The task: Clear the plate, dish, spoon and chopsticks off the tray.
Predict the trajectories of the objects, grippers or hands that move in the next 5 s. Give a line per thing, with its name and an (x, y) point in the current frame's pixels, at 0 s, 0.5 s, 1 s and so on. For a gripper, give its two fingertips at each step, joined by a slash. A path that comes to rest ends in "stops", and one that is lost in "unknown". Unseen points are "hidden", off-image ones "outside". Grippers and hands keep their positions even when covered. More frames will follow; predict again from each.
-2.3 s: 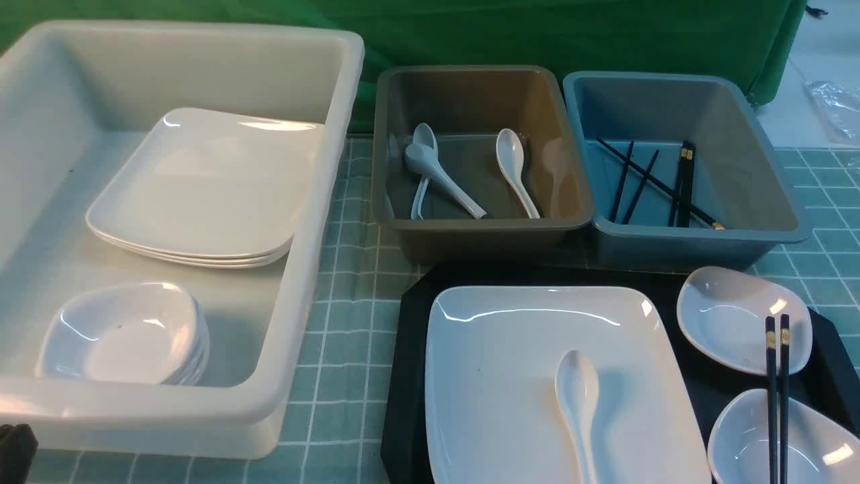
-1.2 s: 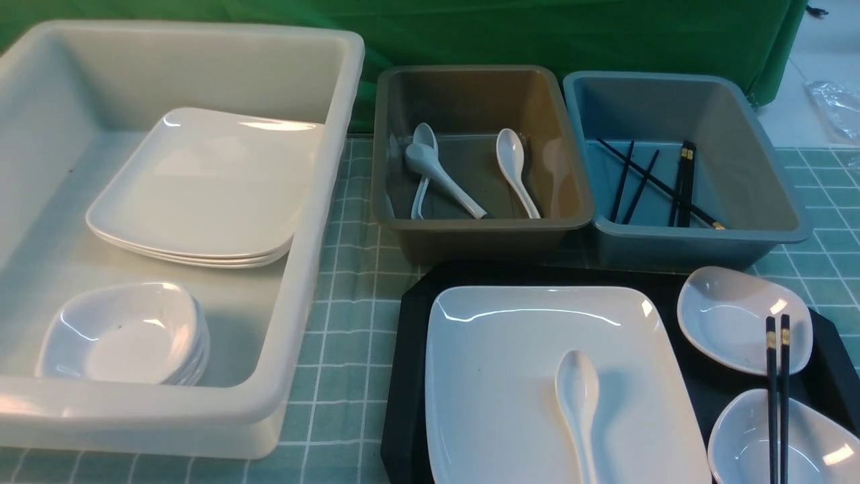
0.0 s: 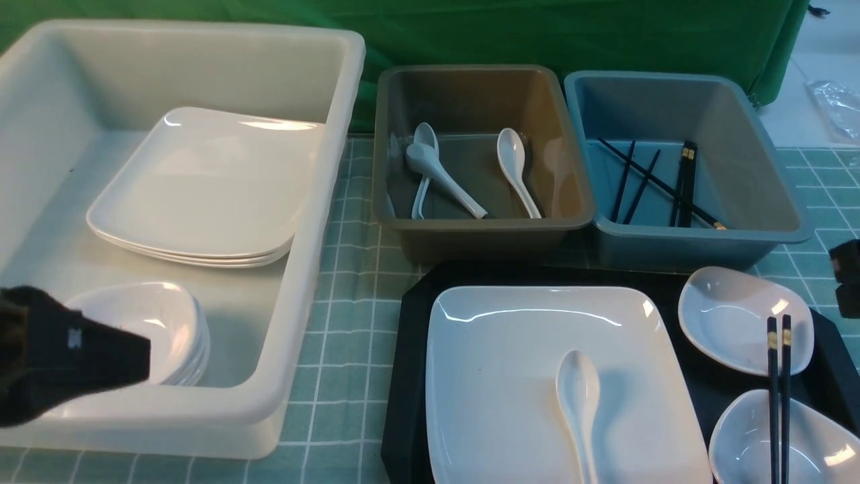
pair of black chopsticks: (778, 403) (778, 403) (778, 403) (786, 407) (794, 274) (756, 140) (671, 155) (632, 177) stops
robot's left gripper: (136, 358)/(136, 358) (150, 466)/(150, 466) (135, 456)/(135, 456) (135, 451)/(135, 451) (136, 437)/(136, 437) (146, 418)/(146, 418) (152, 413)/(152, 413) (282, 469)/(282, 469) (512, 419)/(519, 421) (559, 434)/(616, 454) (580, 460)/(588, 464)
robot's right gripper: (846, 299)/(848, 299) (774, 320)/(817, 326) (752, 335)/(795, 343) (763, 335)/(780, 338) (776, 251)/(794, 254) outside (723, 78)/(743, 91) (797, 68)/(808, 69) outside outside outside

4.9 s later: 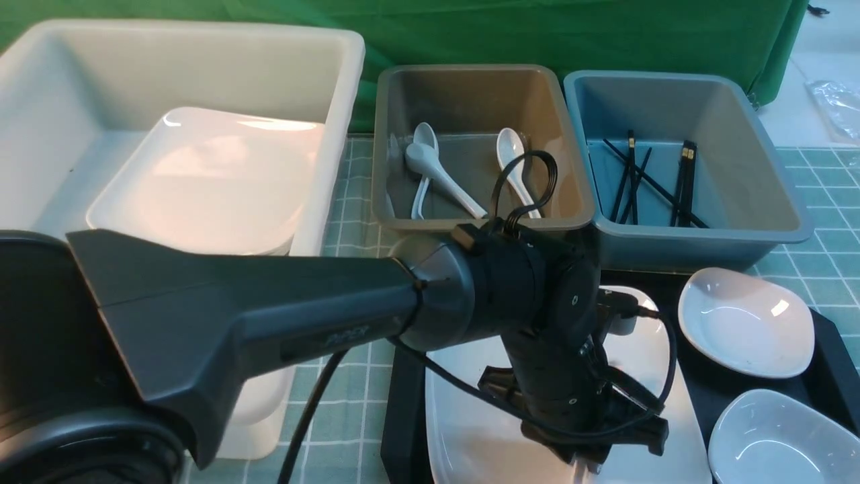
white soup spoon: (583, 419) (547, 339) (511, 258) (474, 177) stops
small white dish: (786, 448) (786, 448) (786, 448) (786, 448) (786, 448) (786, 448) (786, 448) (790, 449) (807, 411) (654, 258) (313, 168)
robot's left gripper: (573, 454)/(596, 462) (550, 306)/(554, 307) (458, 114)/(465, 113) (420, 150)/(444, 150) (354, 117)/(355, 117) (389, 394)/(390, 394) (344, 352)/(345, 352) (173, 319)/(175, 319) (158, 372)/(160, 372) (87, 326)/(88, 326) outside
robot's right gripper: outside outside outside outside outside outside outside outside outside (700, 224)/(707, 221) (193, 146)/(200, 140)

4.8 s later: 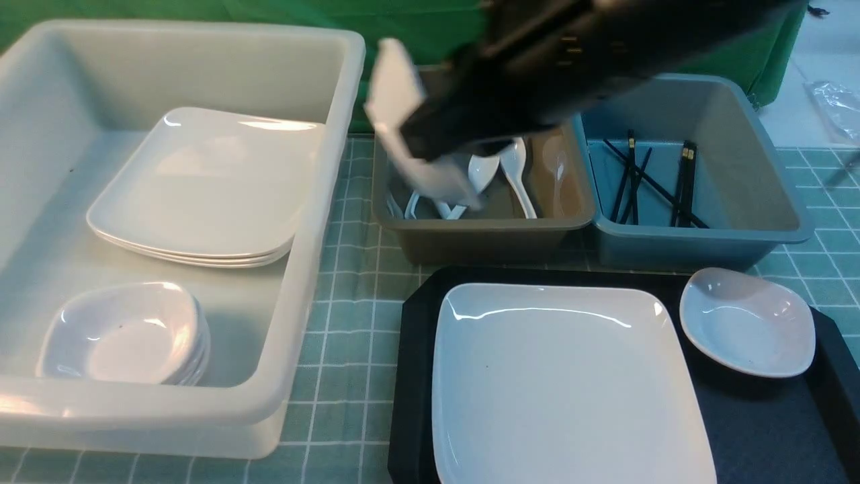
small white dish: (418, 125) (155, 234) (99, 308) (106, 332) (120, 327) stops
small white dish: (746, 321) (746, 321) (746, 321) (746, 321) (746, 321) (746, 321) (695, 279) (568, 172) (349, 83) (113, 302) (111, 325)
robot's left gripper: outside outside outside outside (19, 352)/(20, 352) (60, 367)/(62, 366) (58, 364)/(60, 363) (60, 364)/(61, 364) outside outside outside
robot's right gripper: (398, 138)/(404, 133) (93, 253)/(99, 246) (78, 339)/(99, 309) (203, 256)/(232, 208) (736, 178)/(744, 172) (740, 361)/(789, 336) (707, 372)/(747, 349) (713, 304)/(718, 300) (302, 122)/(309, 116) (73, 314)/(78, 306) (55, 354)/(92, 299)

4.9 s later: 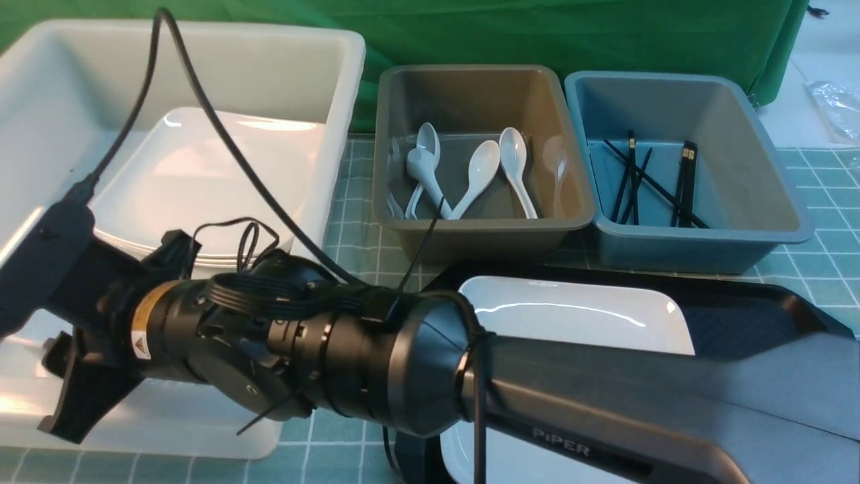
white square plate: (575, 386) (575, 386) (575, 386) (575, 386) (575, 390) (628, 390) (664, 390) (660, 391) (646, 386) (644, 346) (618, 242)
robot's left gripper: outside outside (166, 337)/(166, 337) (291, 428)/(291, 428) (367, 452)/(367, 452) outside (487, 471)/(505, 480) (425, 443)/(445, 452) (308, 312)/(309, 312) (188, 240)/(189, 240) (139, 259)/(141, 259)
robot's right gripper: (57, 350)/(87, 305) (307, 219)/(316, 204) outside (715, 420)/(762, 430) (684, 438)/(700, 440) (783, 453)/(808, 462) (760, 453)/(822, 466) (768, 482)/outside (774, 443)/(792, 447) (786, 360)/(792, 361) (781, 234)/(786, 235)

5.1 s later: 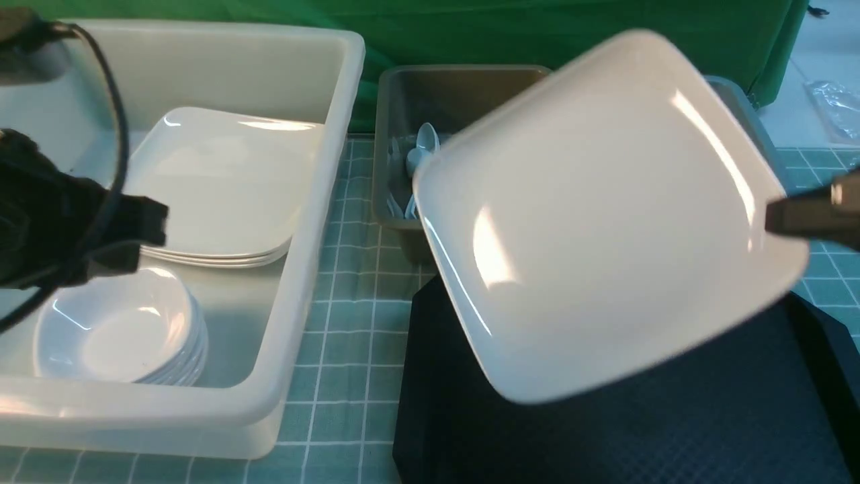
white square plate: (611, 218) (360, 66) (189, 67) (195, 111) (203, 133) (202, 142) (197, 157) (192, 173) stops
robot's left gripper: (105, 246)/(107, 246) (38, 255)/(40, 255) outside outside outside outside outside outside outside (1, 185)/(3, 185) (32, 208)/(33, 208)
robot's right gripper: (761, 183)/(766, 184) (467, 36)/(471, 38) (323, 79)/(328, 82) (311, 117)/(316, 119) (312, 121)/(319, 125) (311, 123)/(319, 127) (304, 114)/(325, 128) (295, 109)/(329, 128) outside outside outside

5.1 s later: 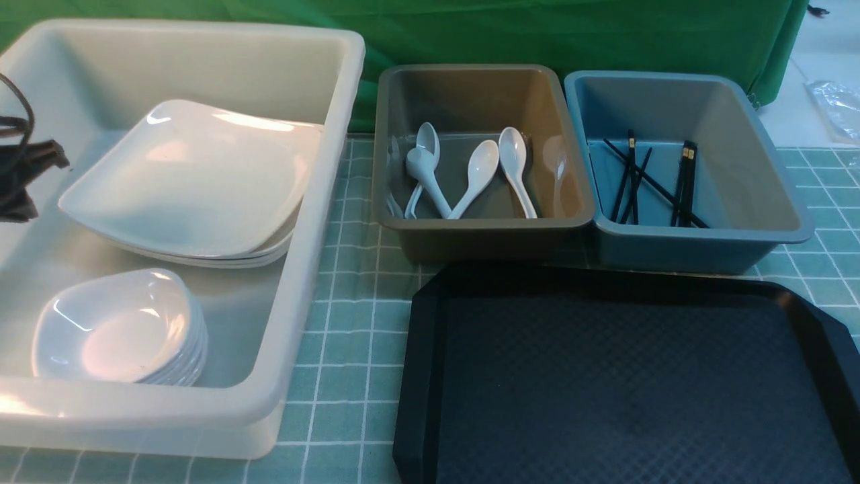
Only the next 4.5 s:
robot's left gripper: (33, 210)/(34, 209) (72, 209)/(73, 208) (53, 146)/(55, 146) (161, 130)/(162, 130) (83, 338)/(85, 339) (51, 314)/(53, 314) (44, 314)/(46, 314) outside (9, 437)/(11, 437) (8, 437)/(11, 437)

